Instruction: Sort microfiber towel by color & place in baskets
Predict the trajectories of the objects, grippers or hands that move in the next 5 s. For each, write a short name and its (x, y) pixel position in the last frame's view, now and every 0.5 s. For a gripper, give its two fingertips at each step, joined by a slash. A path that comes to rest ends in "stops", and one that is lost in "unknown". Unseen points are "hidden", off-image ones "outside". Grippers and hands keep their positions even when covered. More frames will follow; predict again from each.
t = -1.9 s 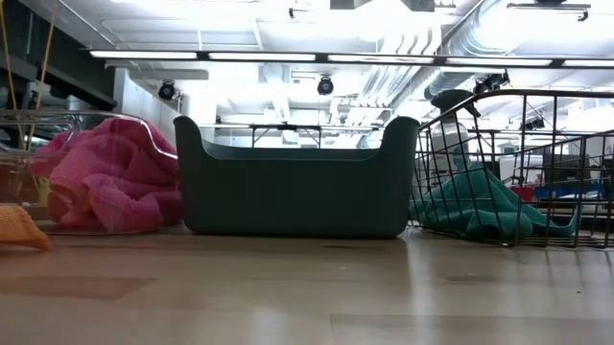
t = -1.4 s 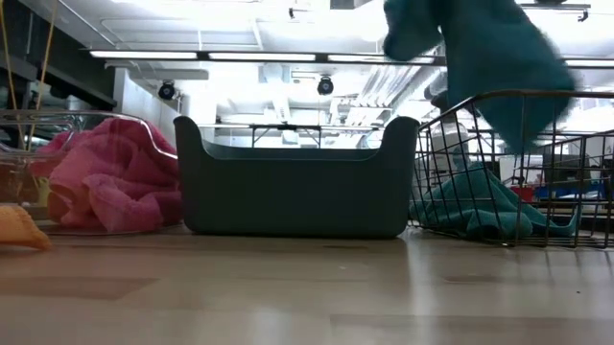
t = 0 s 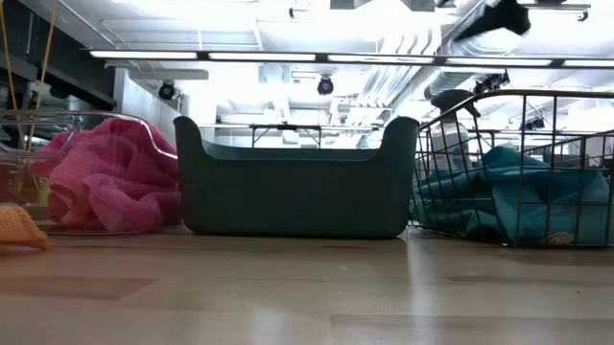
orange microfiber towel: (17, 228) (17, 228) (17, 228) hidden hidden hidden hidden (299, 147) (297, 147) (292, 169) (290, 179)
robot's left gripper: outside outside outside outside outside outside outside (302, 40)/(302, 40) (243, 84)/(243, 84) (294, 142)/(294, 142) (299, 175)/(301, 174)
robot's right gripper: (437, 10)/(453, 42) (392, 15)/(409, 41) (389, 41)/(406, 61) (391, 51)/(408, 69) (391, 51)/(408, 70) (389, 49)/(407, 69) (388, 49)/(407, 69) (389, 51)/(408, 70) stops

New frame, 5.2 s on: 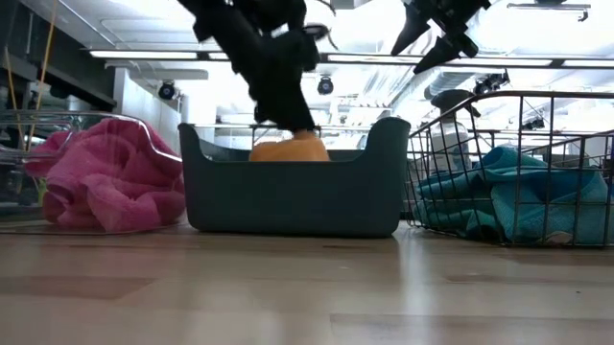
teal green microfiber towel: hidden hidden hidden hidden hidden hidden (286, 62) (424, 85) (474, 127) (463, 159) (463, 159)
robot's left gripper: (308, 140)/(312, 133) (219, 68)/(219, 46) outside outside outside outside outside outside (469, 46)/(474, 41) (438, 3)/outside (299, 0)/outside
robot's right gripper: (392, 56)/(413, 72) (393, 58)/(415, 73) (395, 59)/(414, 73) (397, 60)/(416, 76) (413, 69)/(436, 89) (414, 55)/(434, 80) outside/(457, 12) outside/(471, 9) outside/(451, 26) outside/(452, 11) (456, 5)/(465, 36)

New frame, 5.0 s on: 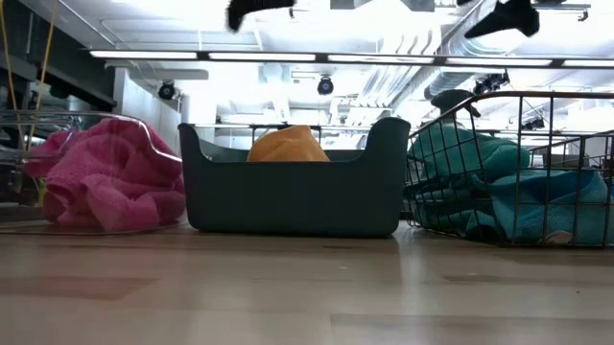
robot's left gripper: (299, 0)/outside (207, 14)/(207, 13) (182, 60)/(182, 60) (183, 67)/(183, 67) (183, 67)/(183, 67) (183, 67)/(183, 67) (183, 67)/(183, 67) (180, 68)/(180, 68) (158, 39)/(158, 39) (155, 41)/(155, 41) (152, 76)/(152, 76)
robot's right gripper: (456, 5)/(465, 36) (461, 10)/(461, 13) (480, 8)/(480, 8) (514, 23)/(514, 23) (487, 23)/(487, 23) (504, 51)/(504, 51) (501, 81)/(501, 81) stops

